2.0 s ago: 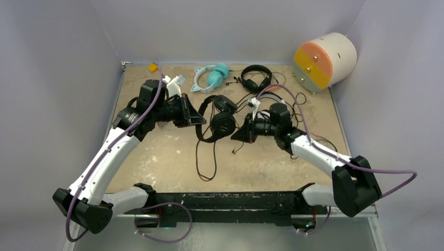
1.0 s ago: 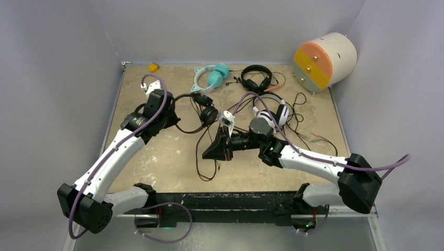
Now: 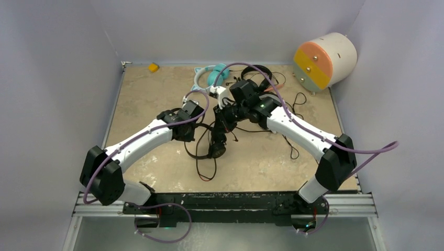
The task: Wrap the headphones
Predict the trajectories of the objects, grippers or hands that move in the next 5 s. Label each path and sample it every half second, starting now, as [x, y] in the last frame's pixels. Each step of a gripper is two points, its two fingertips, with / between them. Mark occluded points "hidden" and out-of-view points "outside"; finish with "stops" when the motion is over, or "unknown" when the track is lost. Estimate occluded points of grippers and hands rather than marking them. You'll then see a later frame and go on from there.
black wired headphones: [207, 141] [212, 150] [212, 146] [213, 141] [213, 136] [212, 125] [211, 115] [208, 111] [211, 125] [215, 140] [216, 146]
robot's left gripper: [186, 138]/[187, 139] [193, 144]/[194, 145] [202, 149]/[203, 149] [199, 143]/[200, 143] [201, 138]/[202, 138] [202, 137]/[203, 137] [203, 130]/[204, 130] [191, 111]/[192, 111] [190, 124]/[191, 124] [201, 140]/[202, 140] [196, 146]/[197, 146]
robot's right gripper: [214, 131]/[214, 131] [222, 127]/[223, 125] [233, 125]/[235, 124] [246, 134]/[251, 132] [233, 149]/[245, 143] [224, 147]/[233, 144] [222, 157]/[222, 157] [223, 164]/[223, 164] [245, 138]/[245, 138] [240, 114]/[240, 114] [253, 96]/[253, 96]

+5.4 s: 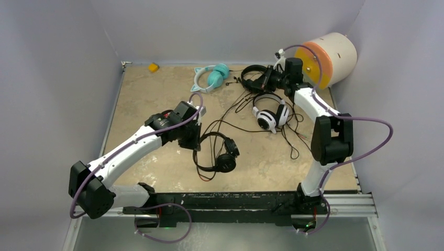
black wired headphones: [216, 153] [223, 161] [220, 158] [212, 122] [202, 98] [194, 81] [197, 101] [208, 132] [216, 143] [218, 155] [218, 155]
robot's left gripper: [199, 149]/[200, 150] [206, 157]/[207, 157] [205, 153]/[206, 154] [197, 122]/[198, 122] [185, 90]/[186, 89] [174, 93]/[175, 93] [175, 112]/[176, 111] [184, 129]/[186, 129] [199, 139]/[200, 140] [203, 148]/[204, 148] [202, 146]/[203, 146]
robot's right gripper: [252, 84]/[252, 84] [253, 71]/[253, 71] [254, 77]/[254, 77] [255, 107]/[255, 107] [232, 134]/[232, 134] [223, 150]/[223, 150] [217, 138]/[217, 138] [227, 129]/[227, 129] [237, 129]/[237, 129] [241, 129]/[241, 129] [233, 139]/[233, 139]

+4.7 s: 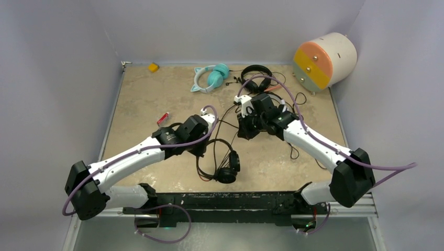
black wired headphones: [219, 161] [217, 151] [216, 144] [201, 144] [185, 143] [170, 142] [165, 138] [161, 136] stops
robot's left gripper: [205, 150]/[206, 151] [201, 145]/[202, 145] [199, 147]/[200, 146] [177, 151]/[178, 150] [158, 161]/[159, 160] [156, 159]/[157, 158] [154, 156]/[154, 155] [150, 154]/[150, 153] [142, 156]/[148, 147] [145, 132]/[151, 126] [187, 136]/[188, 136]
robot's right gripper: [239, 134]/[239, 134] [229, 137]/[230, 137] [223, 138]/[223, 138] [202, 139]/[202, 139] [182, 144]/[182, 144] [180, 144]/[180, 144] [182, 146]/[183, 146] [185, 149]/[186, 149] [189, 146]/[190, 146] [194, 142]/[196, 141] [218, 131]/[220, 131]

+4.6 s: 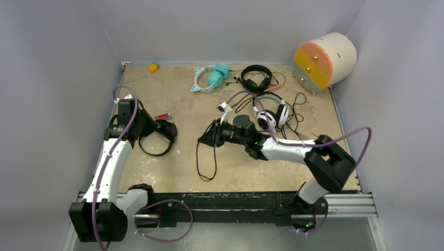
black wired headphones: [158, 137] [158, 137] [147, 134] [146, 132] [145, 133] [142, 132] [138, 131] stops
white and black headphones: [271, 112] [271, 112] [271, 112] [271, 112] [271, 112] [271, 112] [271, 112] [271, 112] [269, 117] [262, 127] [255, 136]
robot's left gripper: [156, 127]/[158, 126] [189, 135]/[189, 135] [171, 131]/[172, 130] [179, 128]/[181, 127] [168, 131]/[169, 131] [154, 135]/[155, 134] [163, 131]/[176, 123] [183, 136]/[194, 131] [186, 134]/[200, 132] [192, 136]/[206, 134] [213, 139]/[227, 144]
robot's right gripper: [198, 139]/[200, 138] [221, 132]/[223, 131] [233, 134]/[236, 134] [244, 137]/[249, 136] [242, 132]/[247, 131] [251, 131]/[256, 131] [257, 129]/[275, 133] [253, 104]/[272, 101] [253, 117]/[270, 114] [239, 144]/[248, 138] [262, 130]/[281, 129]

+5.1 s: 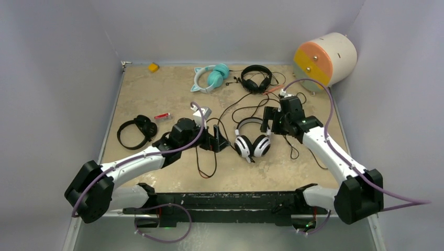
white and black headphones: [253, 139] [253, 139] [252, 138] [243, 141] [237, 145] [233, 149] [234, 150] [228, 148] [212, 139] [208, 122] [214, 112]
robot's left gripper: [215, 137]/[230, 143] [210, 134]/[226, 140] [202, 132]/[220, 135] [199, 112]/[217, 118] [206, 126]/[223, 133] [209, 125]/[219, 130] [212, 130]/[213, 131] [209, 130]/[210, 130] [179, 130]/[181, 130] [177, 113]/[178, 113] [192, 98]/[193, 98]
robot's right gripper: [262, 128]/[281, 130] [265, 129]/[277, 133] [267, 130]/[268, 130] [254, 120]/[256, 120] [242, 128]/[245, 127] [238, 130]/[240, 129] [237, 131]/[239, 129] [237, 136]/[245, 129] [241, 143]/[257, 134] [242, 147]/[257, 137] [234, 150]/[245, 132]

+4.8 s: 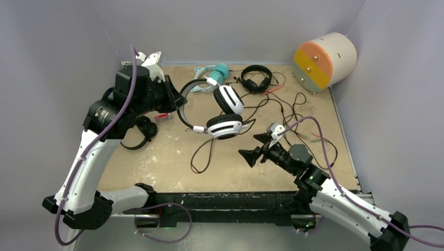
white and black headphones: [212, 109] [218, 116] [217, 127] [212, 135] [214, 136] [212, 122] [229, 112] [221, 108] [224, 88] [214, 77] [200, 90]
robot's left gripper: [186, 100]/[187, 100] [197, 99]/[198, 99] [193, 109]/[194, 110] [191, 122]/[192, 122] [192, 123]/[194, 123] [186, 110]/[187, 110] [218, 115]/[219, 114] [221, 107]/[221, 107] [218, 89]/[219, 88] [191, 89]/[191, 88] [170, 103]/[171, 102]
robot's right gripper: [238, 150]/[252, 136] [231, 148]/[238, 132] [239, 132]/[239, 132] [242, 108]/[242, 108] [242, 117]/[242, 117] [262, 124]/[262, 124] [238, 126]/[238, 125] [221, 135]/[224, 130] [210, 153]/[210, 153] [198, 165]/[198, 165] [199, 178]/[199, 178]

